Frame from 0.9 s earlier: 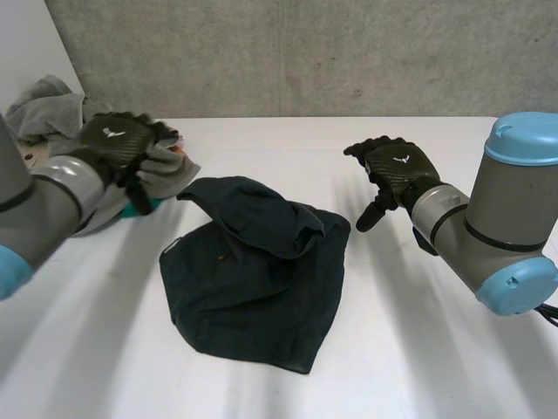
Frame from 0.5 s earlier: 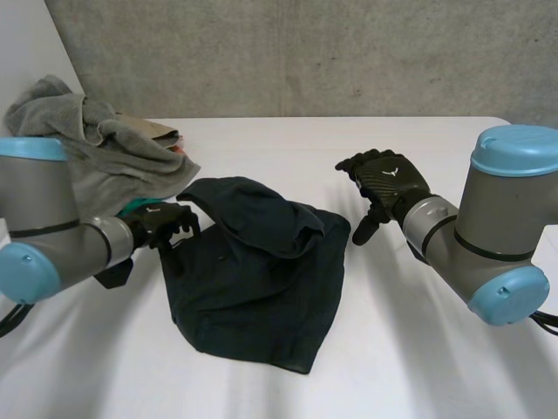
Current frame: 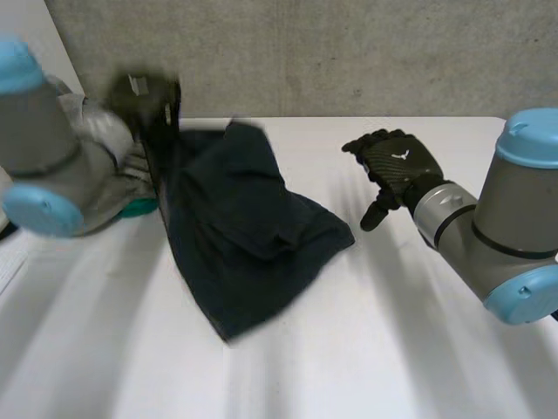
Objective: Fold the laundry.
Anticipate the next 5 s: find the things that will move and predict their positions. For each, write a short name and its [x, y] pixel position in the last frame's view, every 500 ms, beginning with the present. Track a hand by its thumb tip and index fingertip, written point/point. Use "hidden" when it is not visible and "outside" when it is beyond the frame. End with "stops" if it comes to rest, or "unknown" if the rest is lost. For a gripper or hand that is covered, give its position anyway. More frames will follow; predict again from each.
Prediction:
dark navy shorts: [245, 223] [298, 182] [334, 248] [333, 227] [331, 120] [302, 219] [295, 236] [295, 229] [295, 220] [286, 136] [286, 48]
left robot hand: [166, 146]/[174, 131] [335, 102]/[355, 92] [261, 197]/[304, 150] [277, 268]/[292, 242] [199, 39]/[214, 13] [216, 113]/[227, 41] [222, 296]/[248, 243] [209, 326]/[234, 288] [214, 283]/[227, 258] [139, 57]/[160, 48] outside
right robot hand: [364, 227]/[343, 149] [426, 192]/[415, 115] [435, 229]/[405, 161] [448, 271]/[414, 228] [484, 61]/[471, 39] [411, 129]/[411, 60] [406, 274]/[375, 214] [403, 298]/[372, 258] [392, 266]/[373, 244] [449, 87]/[433, 90] outside

